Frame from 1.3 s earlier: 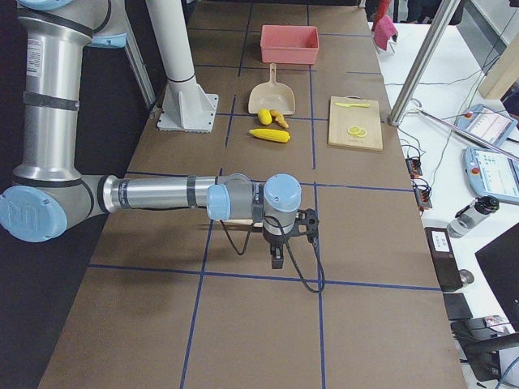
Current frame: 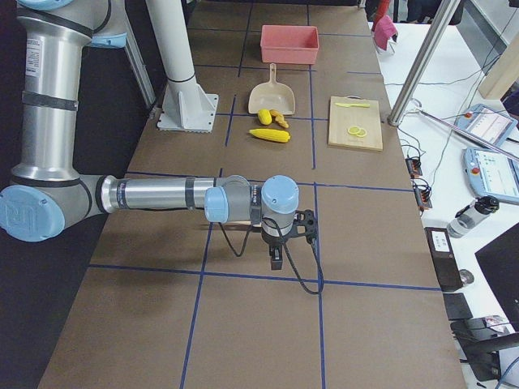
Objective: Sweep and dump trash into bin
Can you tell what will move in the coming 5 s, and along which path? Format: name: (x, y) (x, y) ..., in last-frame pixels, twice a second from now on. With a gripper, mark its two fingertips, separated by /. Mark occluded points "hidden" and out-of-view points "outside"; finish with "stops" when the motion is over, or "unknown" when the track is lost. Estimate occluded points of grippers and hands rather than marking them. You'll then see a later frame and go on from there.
beige hand brush with black bristles: (256, 223) (256, 223) (256, 223) (256, 223) (256, 223) (256, 223) (257, 221) (257, 218) (259, 211) (267, 190) (272, 175)
robot's left gripper: outside outside (309, 8)/(302, 14) (310, 31)/(300, 35) (310, 44)/(297, 48) (307, 49)/(294, 52) (307, 52)/(293, 55) (307, 54)/(292, 58) (303, 57)/(287, 60) (289, 68)/(272, 68) (282, 76)/(266, 75)
robot's right gripper: (272, 236)/(275, 264) (273, 234)/(276, 261) (271, 225)/(270, 251) (257, 208)/(254, 232) (249, 203)/(246, 225) (237, 205)/(234, 226) (233, 209)/(230, 230) (233, 215)/(231, 230) (235, 209)/(234, 215) (243, 189)/(243, 194) (249, 173)/(249, 178)

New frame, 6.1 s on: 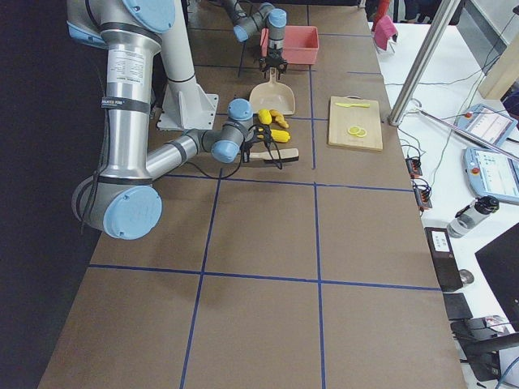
beige hand brush with black bristles: (270, 156) (264, 152) (258, 148) (256, 143) (255, 139) (256, 131) (258, 124) (260, 118) (265, 114) (270, 116) (273, 128)
beige dustpan: (272, 95) (274, 95) (276, 95) (277, 96) (278, 97) (279, 101) (279, 105) (277, 107) (276, 106) (278, 102) (288, 89)
yellow corn cob: (270, 135) (270, 135) (270, 135) (270, 134) (271, 133) (271, 126) (271, 118) (270, 113) (271, 111) (274, 105) (282, 91)
yellow lemon-shaped toy: (264, 117) (264, 117) (264, 117) (264, 117) (264, 117) (265, 113) (266, 109) (270, 104) (271, 104) (274, 99) (282, 86)
tan ginger root: (280, 118) (280, 119) (280, 120) (281, 120) (281, 121) (286, 116) (290, 110) (290, 111) (289, 110) (291, 105) (302, 91)
robot's left gripper: (277, 80)/(266, 80) (280, 80)/(274, 80) (280, 79)/(274, 80) (280, 79)/(275, 79) (281, 80)/(276, 80) (282, 82)/(276, 83) (280, 88)/(275, 89) (279, 92)/(273, 92) (278, 93)/(272, 93) (278, 92)/(272, 93) (284, 85)/(278, 85)
robot's right gripper: (245, 155)/(246, 160) (243, 150)/(243, 155) (235, 143)/(235, 148) (234, 139)/(233, 143) (232, 136)/(231, 140) (234, 129)/(233, 134) (236, 121)/(235, 126) (237, 115)/(237, 119) (242, 110)/(241, 114) (245, 107)/(244, 111) (249, 119)/(248, 123)

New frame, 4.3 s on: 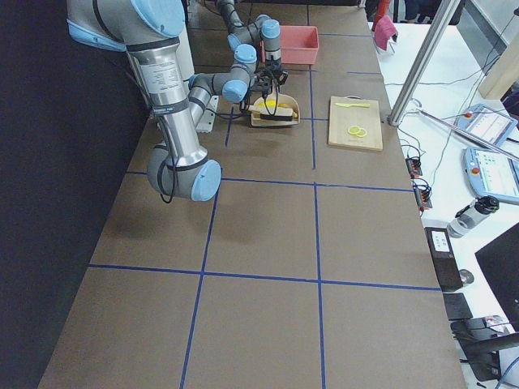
beige hand brush with black bristles: (268, 112) (272, 124) (275, 136) (274, 148) (272, 159) (271, 168) stops
beige dustpan: (275, 106) (284, 93) (294, 80) (296, 57) (296, 31) (296, 12) (296, 9) (296, 7) (293, 18) (287, 45) (280, 72)
yellow corn cob: (271, 109) (279, 96) (288, 82) (290, 60) (290, 35) (290, 19) (286, 30) (283, 41) (281, 47) hidden hidden
yellow lemon-shaped toy: (272, 104) (279, 91) (287, 78) (289, 55) (289, 30) (288, 14) (283, 27) (279, 39) (277, 46) hidden hidden
tan ginger root: (288, 109) (298, 96) (308, 83) (310, 59) (309, 33) (306, 16) (300, 28) (293, 40) (289, 46) stops
robot's left gripper: (278, 93)/(272, 93) (281, 89)/(275, 90) (292, 69)/(286, 70) (296, 42)/(290, 43) (294, 16)/(288, 17) outside outside outside outside (306, 5)/(300, 7) (292, 49)/(286, 49)
robot's right gripper: (244, 108)/(243, 112) (248, 112)/(247, 117) (250, 131)/(249, 136) (251, 145)/(250, 150) (247, 160)/(247, 164) stops

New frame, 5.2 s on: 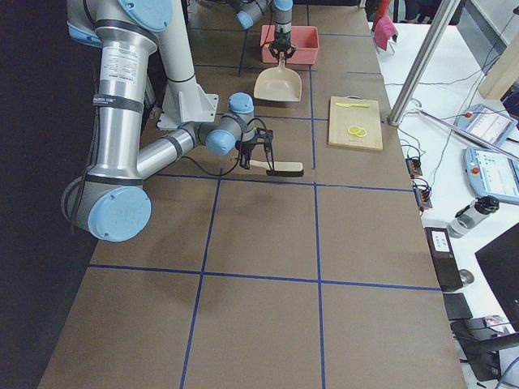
beige hand brush with black bristles: (272, 168) (270, 172) (268, 176) (264, 187) (259, 204) (257, 209) (255, 214) stops
beige dustpan: (278, 81) (276, 86) (274, 91) stops
robot's left gripper: (286, 62)/(281, 61) (278, 74)/(273, 74) (277, 76)/(271, 76) (279, 77)/(273, 77) (296, 68)/(280, 70) (310, 51)/(293, 56) (319, 33)/(302, 38) (322, 15)/(306, 19) outside outside outside
robot's right gripper: (248, 163)/(247, 168) (248, 166)/(247, 171) (244, 173)/(243, 178) (240, 182)/(239, 187) (234, 202)/(233, 207) (232, 209)/(231, 215) (231, 211)/(231, 217) (236, 206)/(234, 219) (247, 198)/(241, 220) (257, 219)/(251, 245) (281, 220)/(276, 247)

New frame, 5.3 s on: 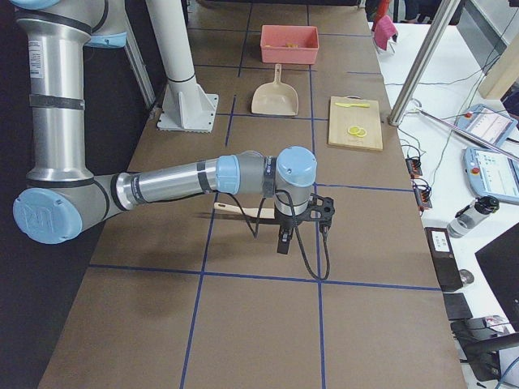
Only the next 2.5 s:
robot's left gripper: outside outside (296, 7)/(293, 13) outside/(293, 1) outside outside
robot's right gripper: (289, 223)/(284, 251) (285, 234)/(280, 263) (282, 243)/(276, 272) (282, 243)/(277, 271) stops

